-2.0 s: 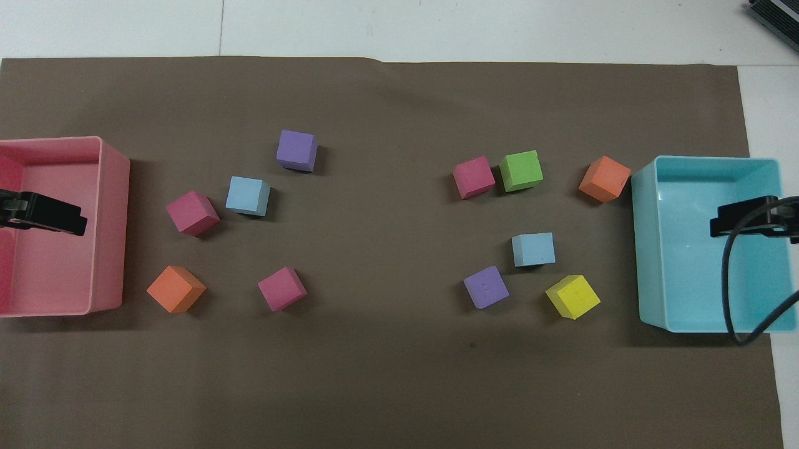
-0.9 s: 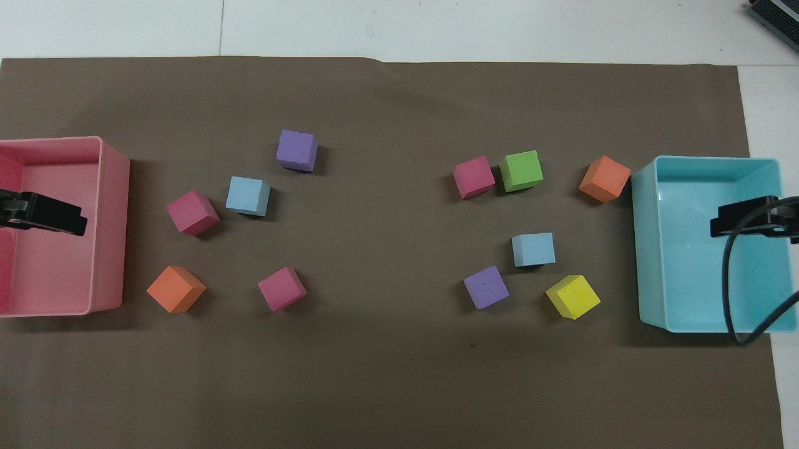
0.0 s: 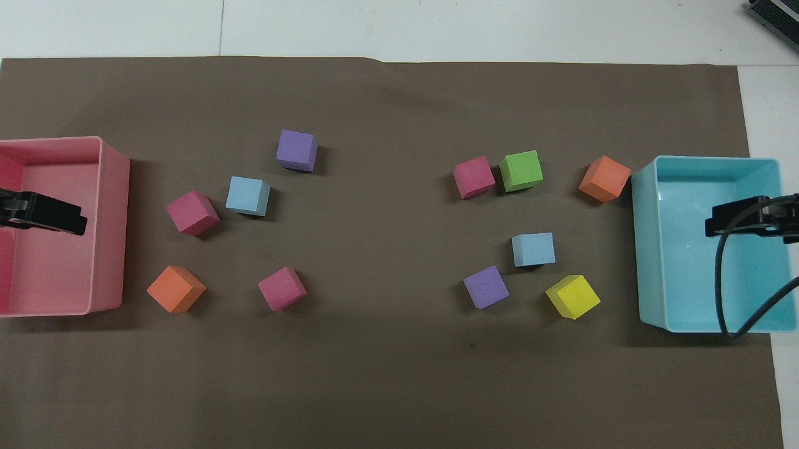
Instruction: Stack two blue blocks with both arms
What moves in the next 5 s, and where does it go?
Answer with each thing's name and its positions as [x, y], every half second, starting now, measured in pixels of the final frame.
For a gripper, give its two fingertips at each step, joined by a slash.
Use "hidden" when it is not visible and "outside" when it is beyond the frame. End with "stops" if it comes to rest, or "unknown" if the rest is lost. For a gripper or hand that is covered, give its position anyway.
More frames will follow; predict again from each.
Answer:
light blue block: [533, 249] [533, 249] [533, 249] [533, 249] [533, 249] [533, 249] [533, 249] [533, 249] [534, 246] [535, 237] [538, 223]
robot's right gripper: [785, 234]/[712, 228] [738, 231]/[671, 227] [646, 226]/[588, 225] [601, 225]/[550, 224] [579, 237]/[533, 235] [562, 237]/[518, 236] [557, 246]/[515, 245] [555, 253]/[513, 252] [545, 253]/[518, 253] [549, 239]/[520, 239] [569, 230]/[536, 231]

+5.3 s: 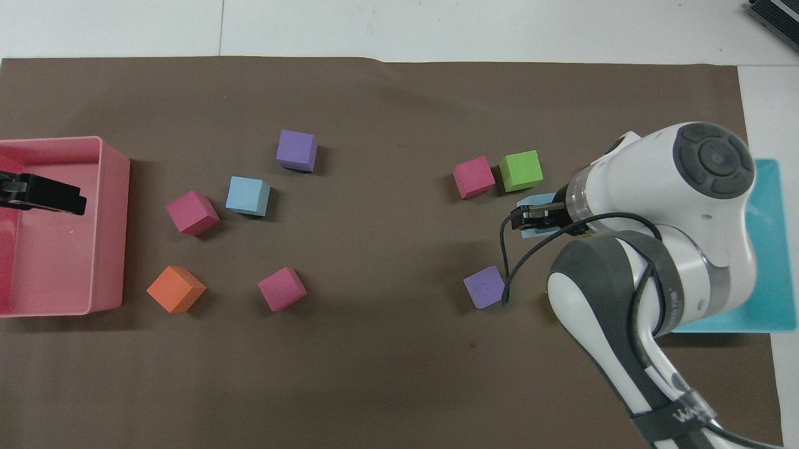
light blue block: [539, 216] [456, 231] [399, 236] hidden hidden hidden hidden hidden [385, 239] stops
robot's left gripper: [75, 205]/outside [122, 184]/[54, 175] [148, 163]/[86, 156] [219, 162]/[166, 160] [252, 176]/[205, 175] [261, 189]/[216, 188] [267, 196]/[224, 194] [267, 197]/[224, 194] [268, 201]/[225, 195] [269, 202]/[227, 197] [263, 201]/[237, 198]
robot's right gripper: [556, 221]/[522, 223] [469, 236]/[435, 235] [413, 238]/[381, 237] [390, 234]/[360, 232] [395, 234]/[365, 232] [397, 239]/[369, 238] [398, 242]/[369, 241] [403, 242]/[361, 242] [412, 222]/[366, 220] [441, 201]/[398, 199] [430, 216]/[403, 215]

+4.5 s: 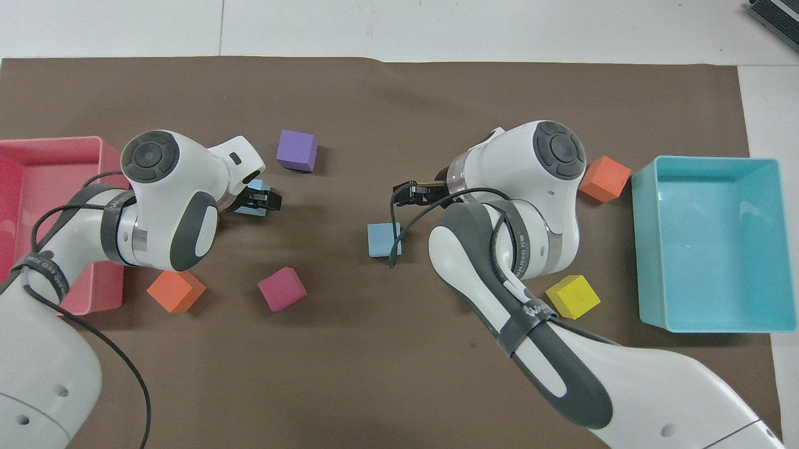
light blue block: [248, 196] [251, 197] [250, 196] [245, 191] [266, 193] [316, 204] hidden hidden hidden hidden hidden
robot's left gripper: [269, 202]/[227, 196] [263, 201]/[237, 198] [262, 201]/[236, 197] [258, 197]/[231, 193] [269, 196]/[240, 192] [332, 205]/[302, 205] [367, 222]/[337, 222] [392, 235]/[364, 235] [394, 238]/[366, 239] [392, 236]/[363, 238] [396, 242]/[366, 244]
robot's right gripper: [442, 201]/[400, 199] [430, 216]/[405, 216] [421, 224]/[421, 224] [419, 229]/[418, 229] [413, 232]/[413, 232] stops

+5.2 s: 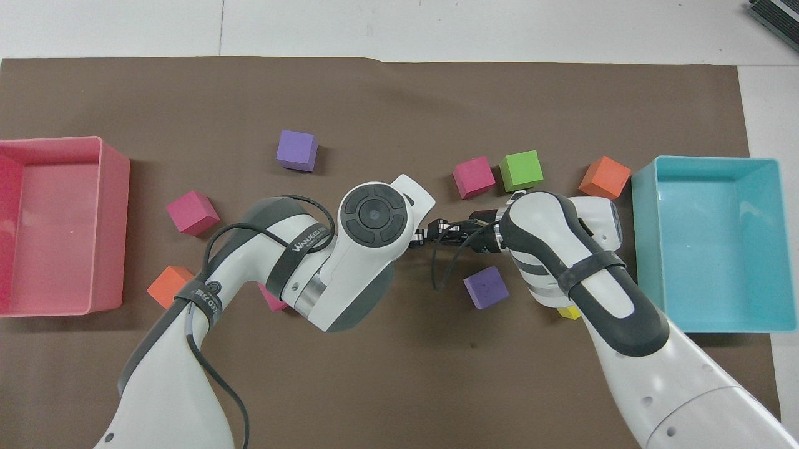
robot's left gripper: [396, 242]/[366, 244] [397, 239]/[367, 241] [395, 243]/[367, 244] [395, 242]/[367, 244] [395, 242]/[367, 244] [396, 241]/[368, 243] [397, 239]/[368, 241] [403, 239]/[362, 242] [404, 236]/[358, 241] [354, 226]/[300, 230] [231, 227]/[165, 224]
robot's right gripper: [415, 236]/[415, 236] [415, 236]/[415, 236] [415, 236]/[415, 236] [415, 236]/[415, 236] [415, 236]/[414, 236] [415, 236]/[414, 236] [414, 236]/[414, 236] [414, 236]/[414, 236] [415, 236]/[415, 236] [434, 221]/[434, 221] [489, 203]/[485, 203]

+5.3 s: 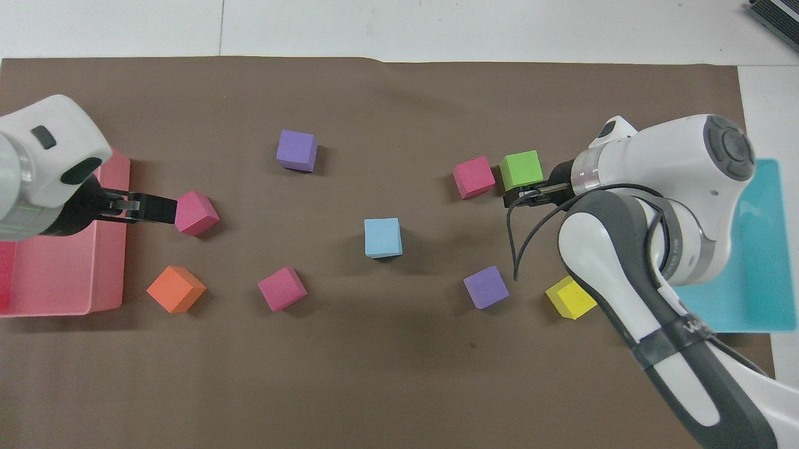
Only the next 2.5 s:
robot's left gripper: [170, 213]/[101, 208] [120, 204]/[47, 198] stops
robot's right gripper: [527, 197]/[506, 200] [620, 183]/[569, 196] [732, 183]/[671, 190] [772, 211]/[705, 209] [775, 217]/[706, 216] [787, 220]/[713, 220]

